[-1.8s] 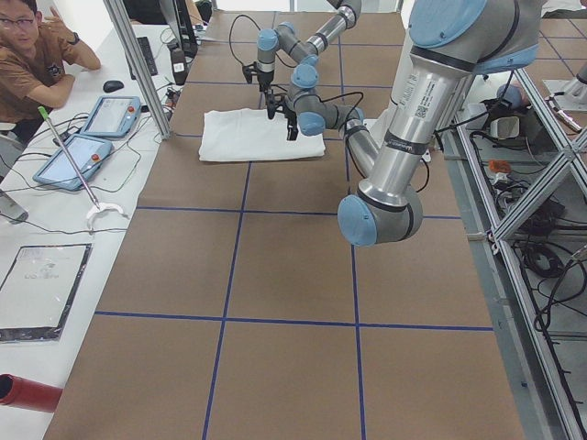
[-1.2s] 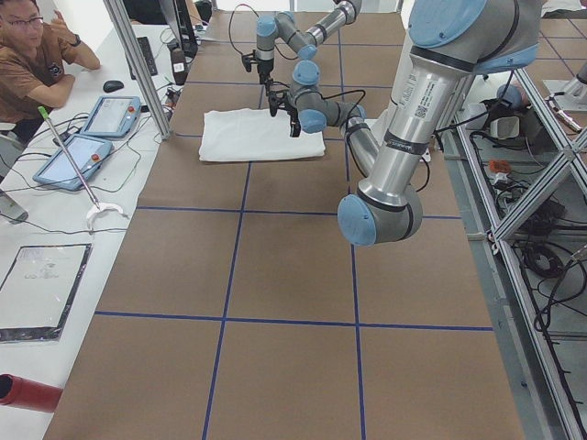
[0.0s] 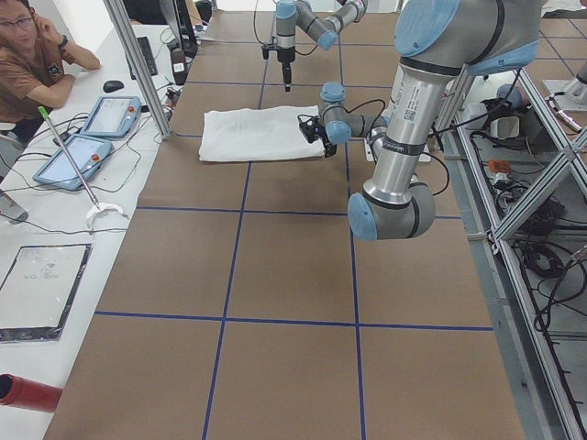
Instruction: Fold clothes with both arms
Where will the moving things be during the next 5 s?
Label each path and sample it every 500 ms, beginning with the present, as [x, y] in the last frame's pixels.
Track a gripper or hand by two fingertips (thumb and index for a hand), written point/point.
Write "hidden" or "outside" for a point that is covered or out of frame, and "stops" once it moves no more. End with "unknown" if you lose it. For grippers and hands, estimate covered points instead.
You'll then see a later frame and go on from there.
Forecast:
robot's left gripper: [327, 157]/[316, 142] [325, 157]/[316, 144] [323, 155]/[317, 145] [323, 155]/[317, 146] [322, 154]/[318, 148] [321, 154]/[318, 151] [318, 147]/[317, 147] [313, 144]/[312, 143] stops
robot's right gripper: [288, 92]/[287, 84] [290, 94]/[288, 86] [290, 94]/[288, 86] [290, 94]/[288, 86] [289, 94]/[288, 85] [289, 94]/[287, 85] [290, 95]/[289, 86] [297, 107]/[302, 98] [305, 114]/[314, 104] [314, 118]/[323, 107] [318, 120]/[326, 109]

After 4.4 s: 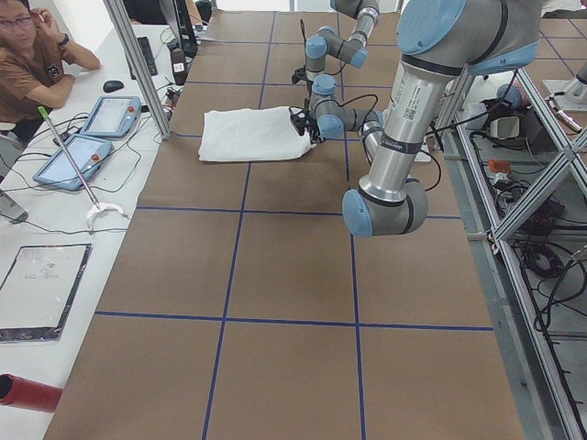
white cloth garment: [259, 135] [259, 135] [259, 135] [259, 135] [259, 135] [259, 135] [259, 135] [260, 135] [265, 134] [269, 134] [281, 134]
human hand on the right: [34, 19]/[31, 9] [34, 19]/[31, 9] [34, 19]/[31, 9] [34, 18]/[31, 8] [36, 20]/[32, 13] [42, 32]/[34, 43] [43, 51]/[35, 64] [43, 64]/[36, 76] [40, 45]/[34, 49] [37, 27]/[33, 22] [36, 17]/[32, 7]
robot's left gripper: [312, 143]/[312, 143] [312, 143]/[312, 143] [312, 143]/[312, 143] [312, 142]/[312, 141] [312, 142]/[312, 142] [312, 142]/[312, 141] [312, 142]/[312, 141] [313, 142]/[312, 142] [313, 142]/[312, 142] [318, 140]/[318, 139] [338, 135]/[337, 134]
robot's right gripper: [311, 116]/[321, 106] [318, 120]/[327, 109] [316, 120]/[325, 109] [316, 121]/[325, 110] [316, 121]/[325, 110] [315, 123]/[324, 111] [315, 123]/[323, 113] [317, 121]/[320, 118] [317, 116]/[317, 115] [320, 112]/[321, 112] [336, 107]/[336, 107]

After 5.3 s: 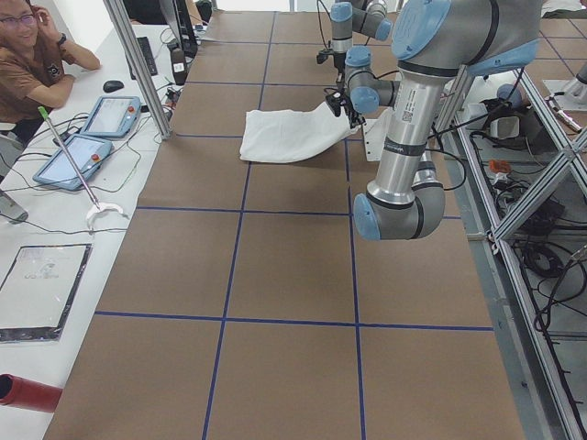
white cloth garment: [295, 134] [292, 135] [288, 136] [285, 137] stops
robot's left gripper: [352, 128]/[352, 127] [356, 122]/[356, 122] [329, 122]/[328, 121] [301, 123]/[300, 122] [278, 129]/[277, 129] [272, 136]/[272, 135] [270, 138]/[269, 137] [267, 141]/[267, 141] [267, 142]/[265, 138] [261, 148]/[254, 132] [243, 167]/[240, 147]
robot's right gripper: [345, 99]/[345, 99] [346, 96]/[346, 96] [322, 97]/[323, 97] [301, 96]/[302, 95] [289, 102]/[289, 102] [278, 106]/[279, 106] [274, 108]/[275, 107] [274, 108]/[275, 108] [271, 108]/[274, 105] [266, 107]/[275, 99] [260, 90]/[267, 81]

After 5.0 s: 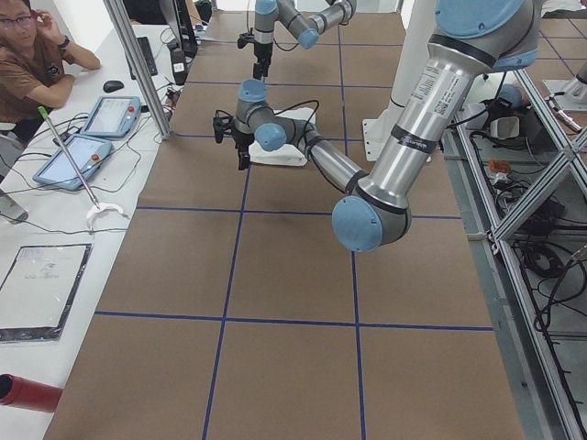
robot's left gripper: [241, 169]/[238, 150] [218, 211]/[224, 189] [217, 273]/[229, 247] [234, 308]/[248, 279] [240, 323]/[253, 293] [252, 334]/[262, 302] [266, 323]/[272, 291] [274, 319]/[278, 287] stops
robot's right gripper: [259, 86]/[265, 77] [253, 50]/[254, 40] [270, 23]/[267, 15] [284, 15]/[281, 8] [285, 16]/[282, 9] [287, 13]/[285, 6] [293, 11]/[292, 5] [293, 8]/[294, 3] stops

